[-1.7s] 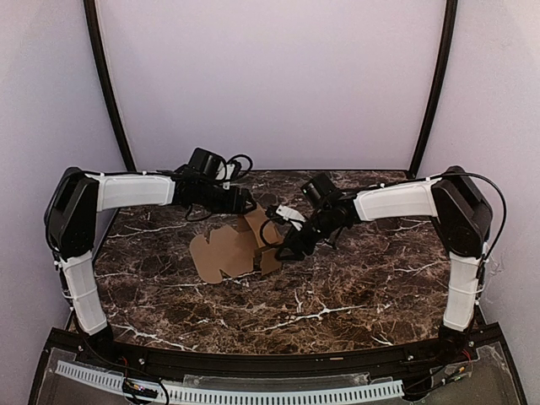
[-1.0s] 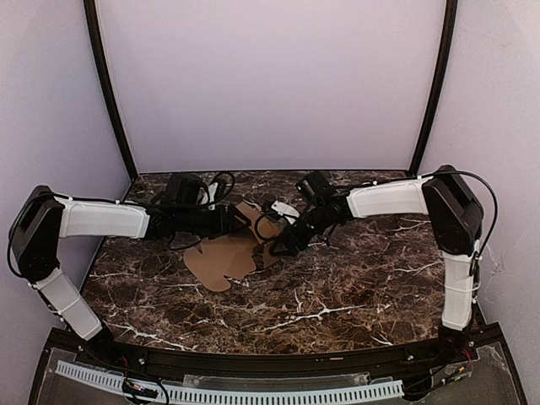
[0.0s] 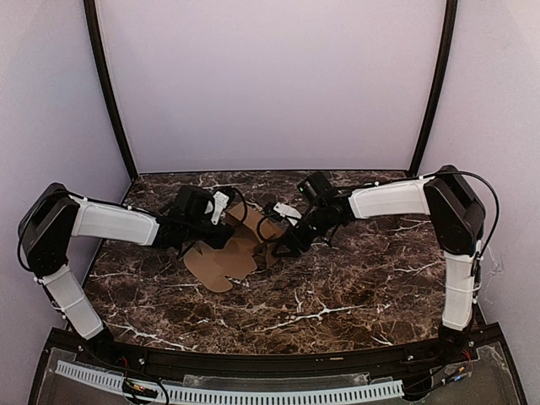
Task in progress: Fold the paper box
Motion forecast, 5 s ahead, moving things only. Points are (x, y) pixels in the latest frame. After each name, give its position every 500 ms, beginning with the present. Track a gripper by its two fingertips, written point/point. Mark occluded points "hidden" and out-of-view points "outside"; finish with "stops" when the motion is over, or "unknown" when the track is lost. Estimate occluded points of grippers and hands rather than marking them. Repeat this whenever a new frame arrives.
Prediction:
brown cardboard box: (237, 245) (239, 246) (244, 249) (253, 255) (263, 257) (272, 254) (285, 244) (302, 233) (314, 230) (323, 254) (334, 271)
robot's left gripper: (217, 221)/(233, 232) (229, 220)/(235, 224) (233, 225)/(234, 225) (242, 235)/(243, 235) (248, 238)/(249, 238) (253, 238)/(254, 238) (259, 236)/(260, 236) (267, 242)/(287, 238) (258, 231)/(288, 229) (242, 206)/(273, 208) (251, 255)/(272, 251)
robot's right gripper: (274, 254)/(282, 242) (278, 252)/(285, 241) (280, 250)/(287, 239) (281, 250)/(288, 241) (282, 253)/(291, 243) (285, 242)/(296, 232) (292, 221)/(297, 216) (300, 207)/(302, 204) (307, 207)/(310, 205) (310, 237)/(312, 234) (325, 268)/(326, 264)

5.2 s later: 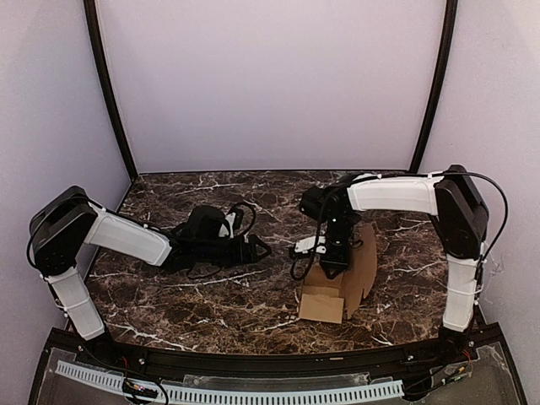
brown cardboard box: (337, 276) (335, 271) (334, 268) (334, 267) (336, 274) (341, 278) (344, 278) (343, 279) (340, 267) (335, 262) (332, 260)
robot's left gripper: (250, 257)/(271, 251) (250, 256)/(271, 251) (252, 256)/(272, 251) (253, 256)/(272, 251) (253, 258)/(272, 253) (253, 258)/(272, 253) (253, 258)/(272, 253) (255, 255)/(274, 251) (261, 258)/(279, 253) (287, 246)/(298, 238) (292, 242)/(300, 234)
robot's right gripper: (331, 277)/(332, 273) (331, 274)/(332, 266) (322, 263)/(325, 255) (326, 265)/(327, 263) (329, 262)/(329, 260) (329, 263)/(331, 255) (334, 276)/(336, 267) (335, 273)/(336, 270) (331, 247)/(331, 246) (315, 238)/(315, 237) (313, 233)/(314, 232)

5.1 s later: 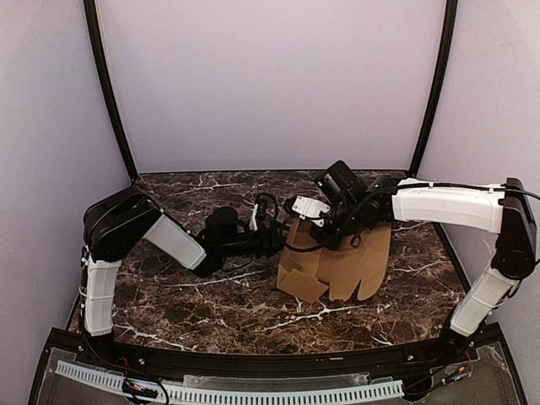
brown cardboard box: (332, 259) (330, 261) (329, 262) (330, 263) (329, 259) (326, 262) (323, 267) (320, 272) (308, 278) (294, 284) (292, 285)
robot's left gripper: (292, 242)/(300, 234) (295, 247)/(302, 240) (295, 247)/(302, 239) (296, 246)/(302, 238) (296, 245)/(301, 237) (274, 256)/(281, 245) (244, 247)/(261, 242) (248, 285)/(269, 304) (267, 267)/(290, 284) (256, 254)/(277, 270) (238, 249)/(257, 272)
robot's right gripper: (313, 233)/(313, 232) (307, 237)/(309, 233) (301, 240)/(303, 234) (308, 230)/(308, 229) (308, 231)/(310, 228) (320, 253)/(324, 246) (335, 249)/(340, 242) (328, 236)/(333, 228) (314, 243)/(317, 237) (317, 258)/(319, 252) (321, 260)/(323, 253)

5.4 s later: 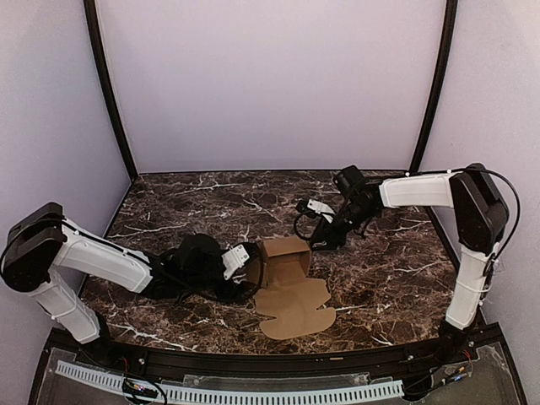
brown cardboard box: (289, 285) (276, 290) (265, 290) (260, 288) (259, 285) (245, 290) (231, 294) (234, 292) (239, 287) (242, 283) (241, 282)
robot's left gripper: (241, 263)/(254, 285) (255, 267)/(263, 281) (252, 258)/(264, 270) (259, 258)/(266, 265) (267, 254)/(268, 255) (277, 243)/(277, 244) (240, 276)/(240, 277) (234, 284)/(234, 285) (236, 283)/(236, 284) (245, 257)/(252, 272) (213, 170)/(245, 199)
robot's right gripper: (309, 249)/(312, 241) (304, 262)/(304, 255) (302, 268)/(301, 261) (303, 273)/(302, 266) (305, 278)/(304, 274) (320, 272)/(316, 266) (339, 272)/(333, 262) (338, 265)/(336, 253) (340, 263)/(338, 251) (343, 259)/(342, 247) (350, 234)/(354, 211)

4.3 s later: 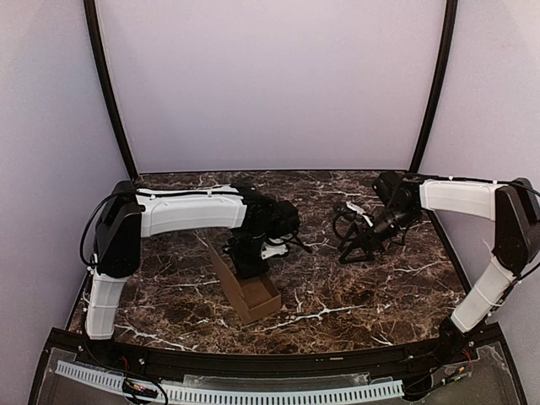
brown cardboard box: (242, 283) (241, 282) (241, 282) (241, 282) (241, 282) (275, 243) (297, 231) (299, 229) (300, 229) (300, 229) (304, 228)
robot's left gripper: (242, 268)/(247, 278) (243, 213)/(259, 241) (162, 169)/(200, 177) (155, 206)/(183, 210) (154, 208)/(181, 212) (179, 207)/(207, 216) (242, 220)/(267, 234) (252, 221)/(276, 238) (248, 206)/(269, 221) (279, 219)/(286, 227) (292, 212)/(293, 213)
robot's right gripper: (341, 261)/(340, 249) (349, 249)/(348, 237) (327, 212)/(330, 193) (250, 257)/(247, 241) (249, 274)/(248, 270) (301, 249)/(301, 248) (315, 245)/(325, 237) (341, 236)/(347, 225) (326, 224)/(331, 214) (328, 223)/(332, 213) (349, 213)/(355, 204)

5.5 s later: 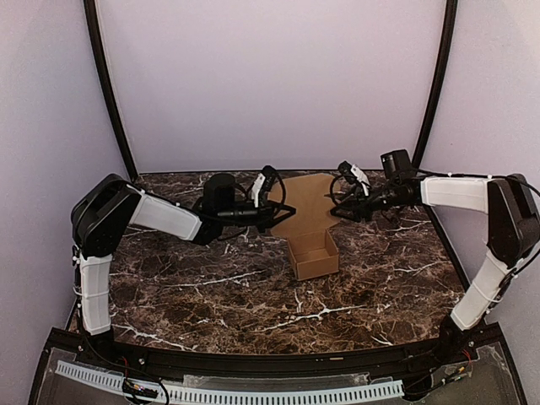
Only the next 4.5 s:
brown cardboard box: (309, 228) (307, 219) (314, 217) stops
robot's left gripper: (293, 211)/(294, 211) (291, 204)/(291, 204) (300, 204)/(300, 204) (301, 202)/(301, 202) (290, 195)/(291, 196) (294, 200)/(294, 200) (298, 203)/(298, 204) (296, 198)/(300, 203) (265, 191)/(274, 203) (282, 210)/(286, 214)
robot's right gripper: (332, 212)/(335, 205) (328, 203)/(328, 202) (330, 200)/(331, 199) (329, 203)/(335, 200) (359, 188)/(363, 182) (340, 206)/(339, 199) (330, 212)/(328, 208) (329, 209)/(329, 209) (333, 206)/(333, 206) (334, 206)/(334, 205)

